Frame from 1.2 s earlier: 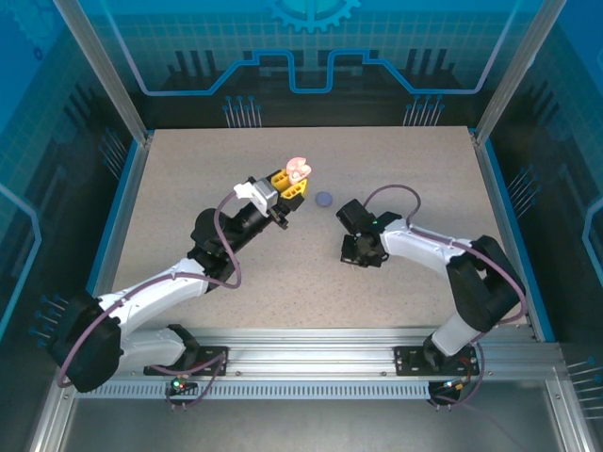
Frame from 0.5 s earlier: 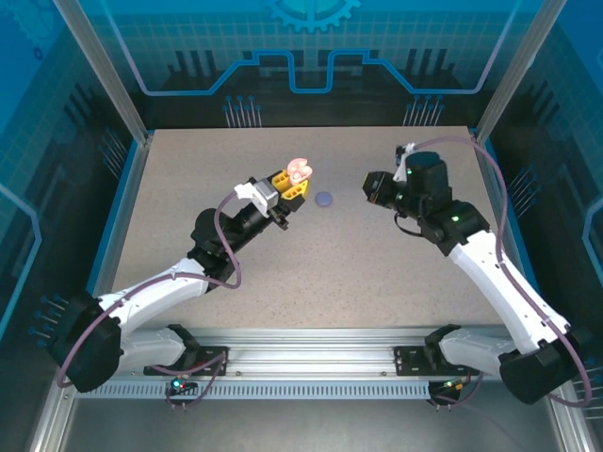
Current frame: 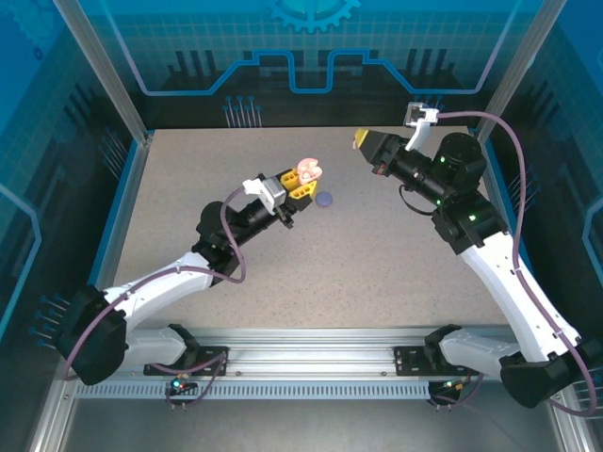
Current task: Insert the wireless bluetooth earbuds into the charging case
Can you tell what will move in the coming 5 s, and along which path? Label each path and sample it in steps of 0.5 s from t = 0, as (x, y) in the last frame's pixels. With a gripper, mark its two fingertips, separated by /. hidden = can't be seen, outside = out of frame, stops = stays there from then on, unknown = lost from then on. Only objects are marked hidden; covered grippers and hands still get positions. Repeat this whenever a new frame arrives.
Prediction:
pink charging case: (308, 172) (311, 170) (313, 171) (314, 172) (314, 173) (315, 174) (316, 173) (315, 175) (318, 182) (321, 187) (324, 192)
pink earbud: (355, 144) (335, 159) (325, 167) (323, 170) (322, 172) (322, 174) (321, 176) (318, 178) (322, 184) (326, 189) (329, 193)
robot's left gripper: (310, 174)/(315, 180) (313, 172)/(318, 179) (315, 173)/(319, 180) (316, 174)/(321, 181) (317, 175)/(321, 182) (317, 176)/(322, 183) (317, 176)/(322, 183) (317, 175)/(322, 182) (319, 181)/(323, 188) (320, 190)/(324, 196) (324, 195)/(328, 200)
robot's right gripper: (360, 133)/(362, 133) (337, 148)/(339, 147) (330, 157)/(331, 157) (327, 158)/(328, 157) (326, 161)/(327, 160) (327, 165)/(328, 165) (325, 169)/(328, 168) (325, 168)/(340, 161) (344, 154)/(365, 152) (323, 146)/(344, 147) (320, 169)/(333, 169)

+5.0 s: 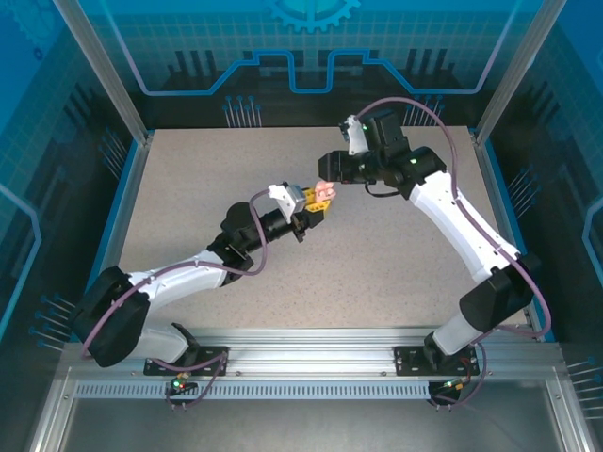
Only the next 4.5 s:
pink charging case: (324, 192) (322, 199) (309, 201) hidden hidden (294, 211) stops
robot's left gripper: (324, 195)/(328, 200) (328, 195)/(332, 201) (307, 206)/(311, 207) (299, 221)/(302, 219) (292, 218)/(299, 213) (270, 222)/(289, 206) (224, 194)/(252, 184) (194, 202)/(229, 203) (204, 214)/(236, 217) (198, 206)/(230, 208)
robot's right gripper: (320, 169)/(333, 170) (338, 182)/(355, 183) (366, 215)/(385, 222) (365, 219)/(384, 227) (366, 219)/(385, 226) (367, 217)/(388, 225) (383, 207)/(419, 216) (413, 212)/(449, 218) (407, 215)/(441, 217) (393, 212)/(425, 210)

